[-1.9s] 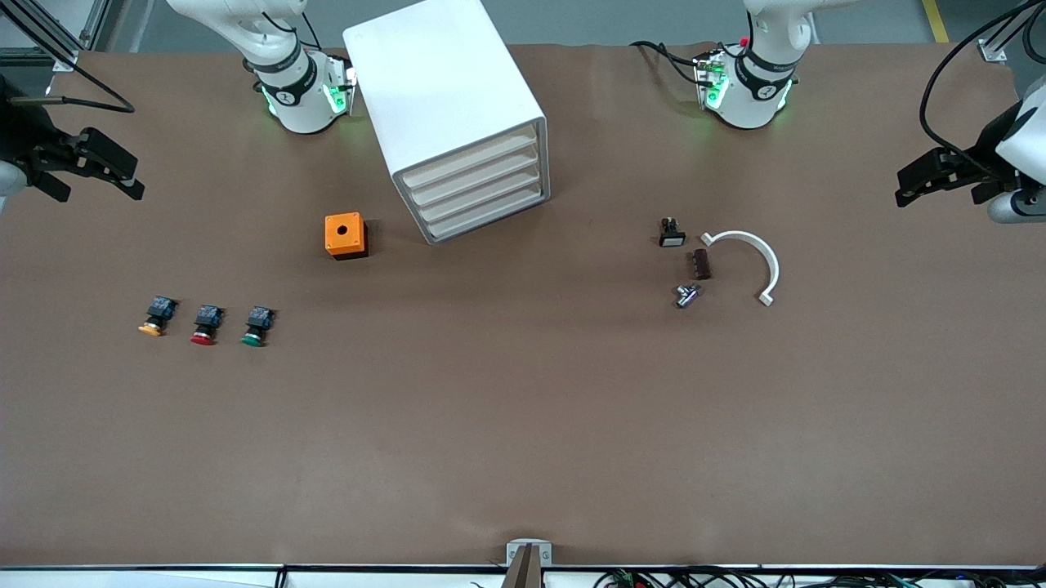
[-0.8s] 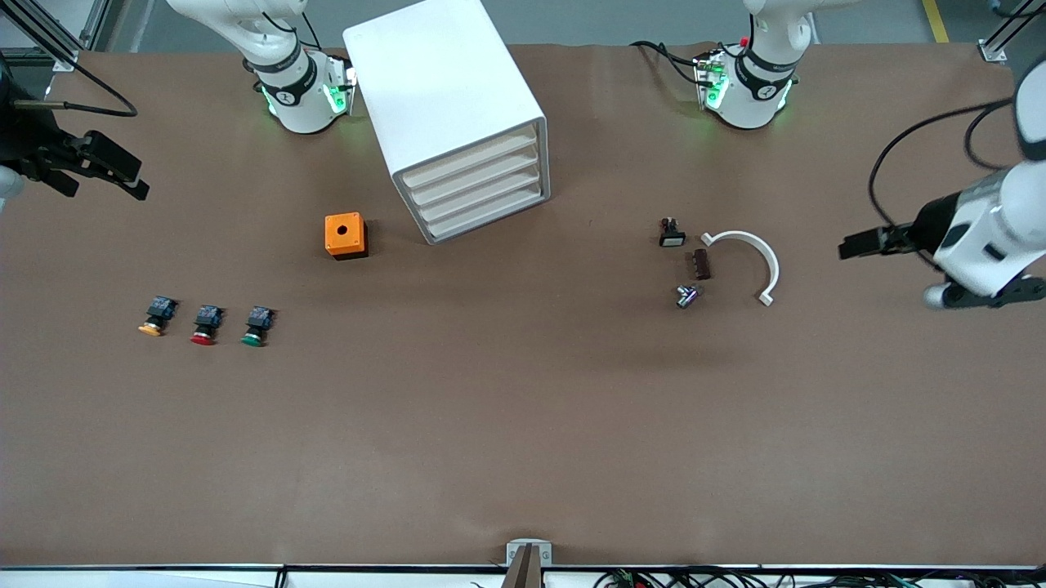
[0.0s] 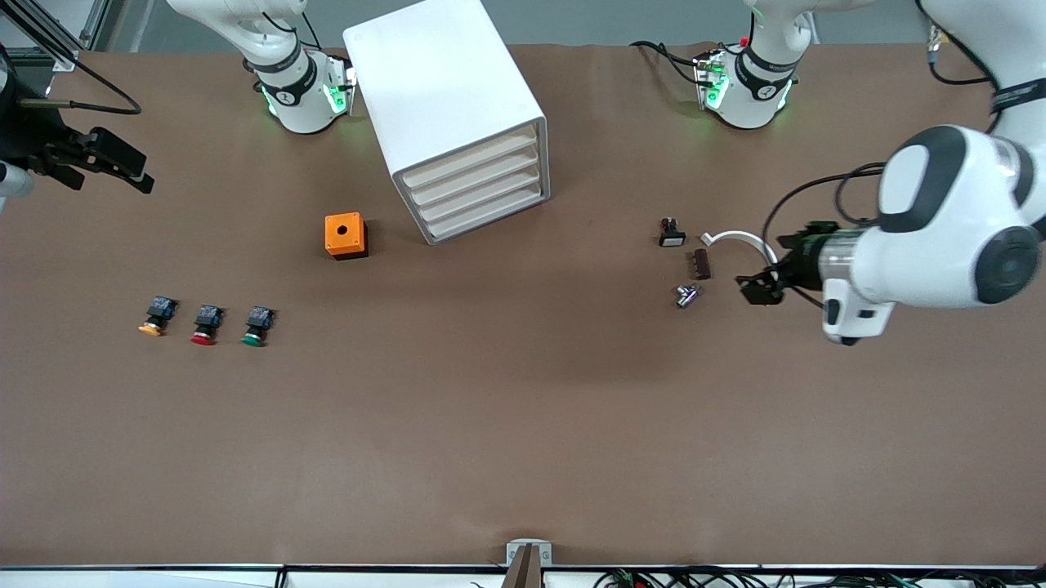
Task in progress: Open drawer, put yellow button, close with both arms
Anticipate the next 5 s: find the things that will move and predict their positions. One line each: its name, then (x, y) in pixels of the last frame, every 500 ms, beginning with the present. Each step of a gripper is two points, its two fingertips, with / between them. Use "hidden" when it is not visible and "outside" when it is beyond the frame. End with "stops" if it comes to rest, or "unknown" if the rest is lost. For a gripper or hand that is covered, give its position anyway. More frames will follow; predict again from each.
white drawer: (446, 93) (446, 93) (446, 93) (446, 93) (446, 93) (446, 93) (446, 93) (451, 102) (481, 173) (487, 187) (489, 194)
robot's left gripper: (737, 281)/(774, 243) (664, 280)/(686, 232) (615, 262)/(621, 214) (554, 229)/(549, 188) (507, 188)/(500, 169) (486, 170)/(478, 153) (481, 164)/(474, 150) (478, 163)/(475, 158) (509, 228)/(507, 223) (521, 261)/(514, 247) (577, 310)/(559, 270)
robot's right gripper: (84, 184)/(149, 188) (89, 189)/(154, 191) (84, 192)/(150, 192) (80, 194)/(146, 194) (106, 239)/(167, 240) (90, 279)/(148, 286) (94, 308)/(144, 314) (112, 302)/(154, 310) (136, 304)/(174, 311) stops

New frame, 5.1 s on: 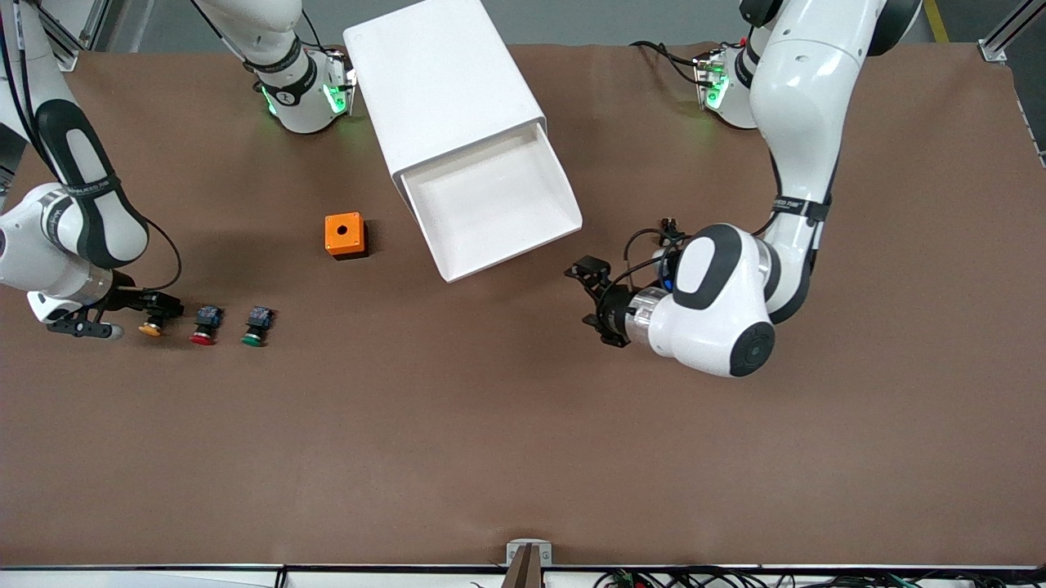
yellow push button: (157, 315) (159, 315) (189, 304) (260, 276) (351, 242) (457, 214) (478, 225) (492, 233) (503, 233) (509, 228) (512, 225)
robot's left gripper: (585, 315)/(568, 273) (654, 350)/(652, 296) (691, 354)/(706, 302) (694, 330)/(731, 289) (673, 297)/(721, 271) (635, 273)/(685, 253) (616, 263)/(665, 244) (593, 264)/(640, 244) (585, 267)/(630, 245) (581, 269)/(624, 245) (573, 266)/(617, 243)
robot's right gripper: (140, 306)/(177, 310) (152, 304)/(175, 307) (151, 301)/(169, 302) (191, 268)/(211, 276) (367, 216)/(386, 230) (491, 191)/(507, 207) (503, 212)/(517, 229) (505, 220)/(517, 238) (521, 216)/(532, 234) (523, 211)/(537, 234) (494, 205)/(537, 230)

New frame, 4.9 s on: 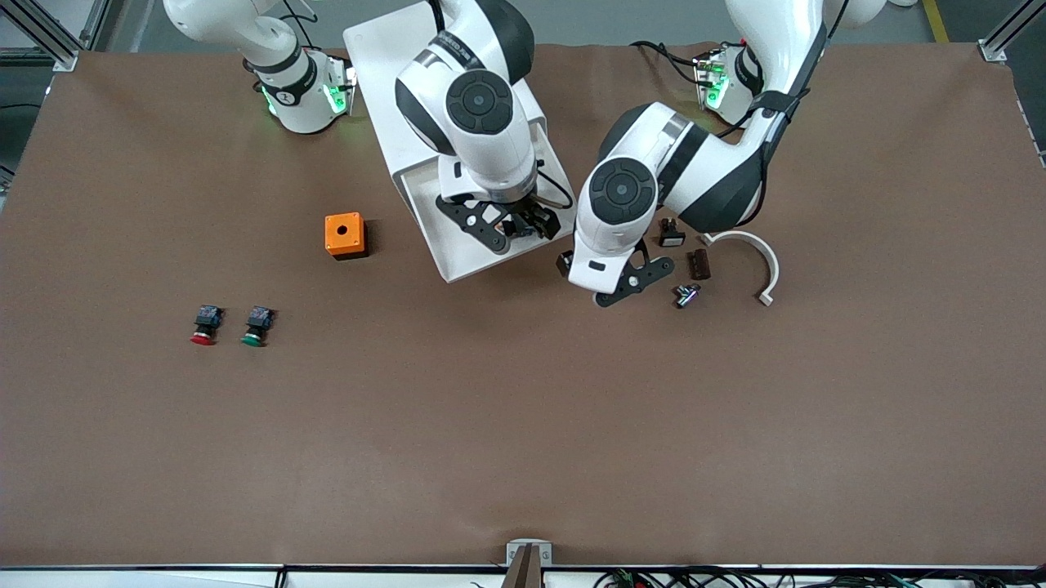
yellow push button: (513, 227) (504, 214) (494, 201) (485, 188) (477, 171) (471, 158) hidden hidden hidden hidden hidden
white drawer: (489, 194) (483, 180) (476, 167) (470, 152) (463, 133) (456, 115) (451, 103) (447, 95) stops
robot's left gripper: (577, 266)/(620, 243) (549, 267)/(593, 246) (526, 248)/(569, 227) (501, 222)/(543, 201) (489, 203)/(529, 181) (481, 190)/(521, 168) (474, 181)/(514, 158) (481, 190)/(520, 166) (543, 252)/(581, 220) (650, 277)/(687, 235) (760, 267)/(806, 228)
robot's right gripper: (502, 203)/(541, 232) (405, 261)/(457, 276) (248, 301)/(303, 303) (95, 262)/(161, 257) (97, 260)/(164, 255) (94, 260)/(161, 255) (96, 260)/(162, 255) (83, 259)/(147, 256) (86, 261)/(149, 255) (95, 258)/(156, 252) (95, 258)/(154, 242)

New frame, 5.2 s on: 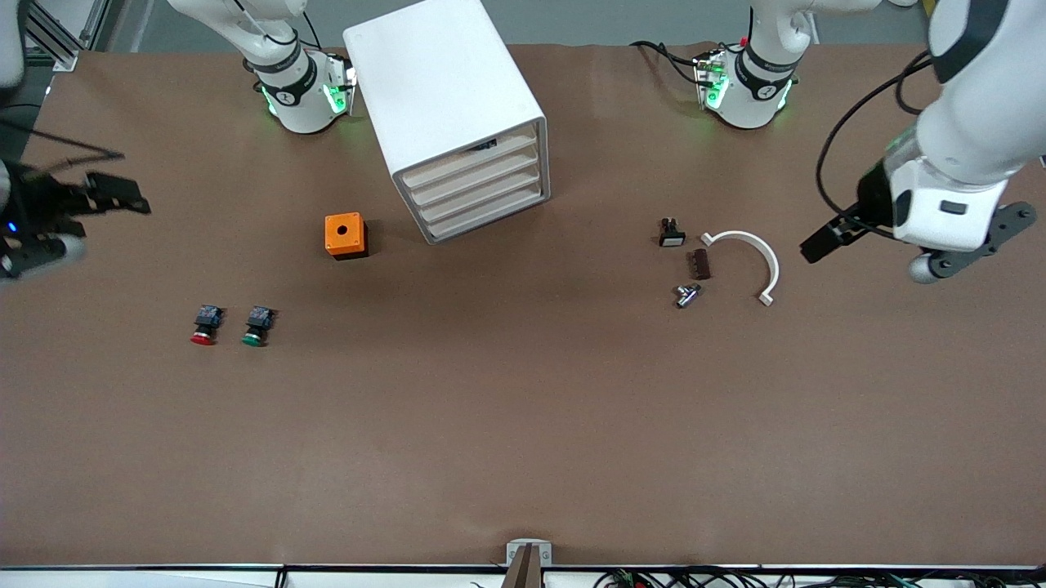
robot's left gripper: (810, 256)/(862, 223) (884, 232)/(948, 215) (898, 205)/(967, 195) (883, 191)/(953, 185) (877, 181)/(946, 177) (881, 163)/(951, 159) (887, 151)/(958, 146) (899, 148)/(968, 141) (908, 156)/(976, 147) (917, 174)/(985, 165) (917, 178)/(984, 168)
robot's right gripper: (82, 226)/(143, 204) (79, 7)/outside (112, 162)/(185, 131) (41, 167)/(116, 145) (36, 209)/(108, 191) (13, 208)/(88, 192) (4, 180)/(74, 169) outside/(36, 158) outside/(41, 144) (11, 174)/(82, 171) (9, 180)/(80, 181)

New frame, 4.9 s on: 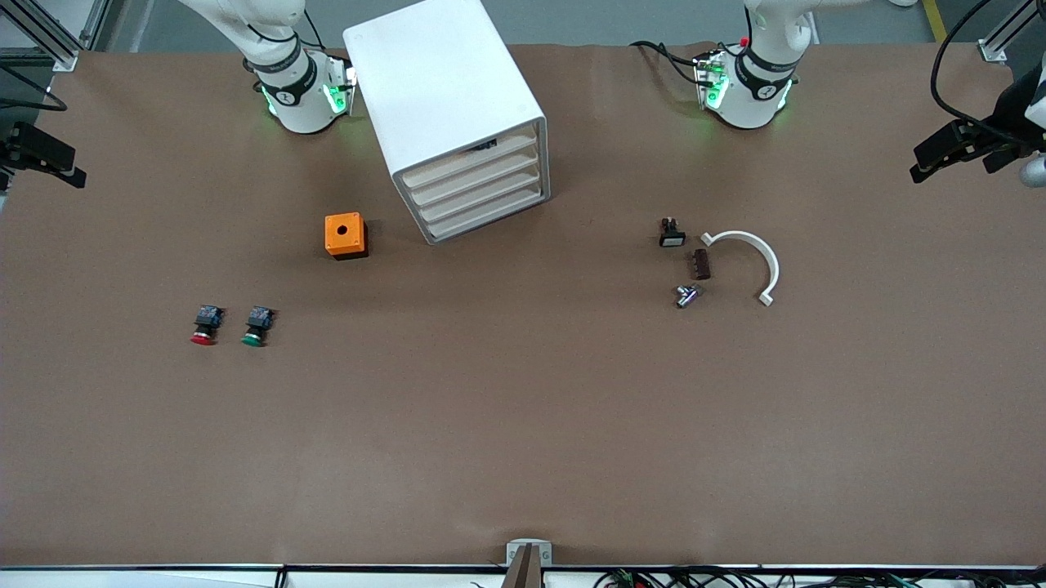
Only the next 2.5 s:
robot's left gripper: (917, 178)/(984, 168) (916, 178)/(984, 168) (913, 180)/(980, 171) (907, 181)/(974, 172) (873, 186)/(941, 182) (880, 186)/(950, 182)
robot's right gripper: (9, 184)/(81, 182) (19, 168)/(86, 171) (32, 177)/(99, 178) (23, 178)/(90, 181) (27, 182)/(95, 183) (45, 179)/(113, 178)

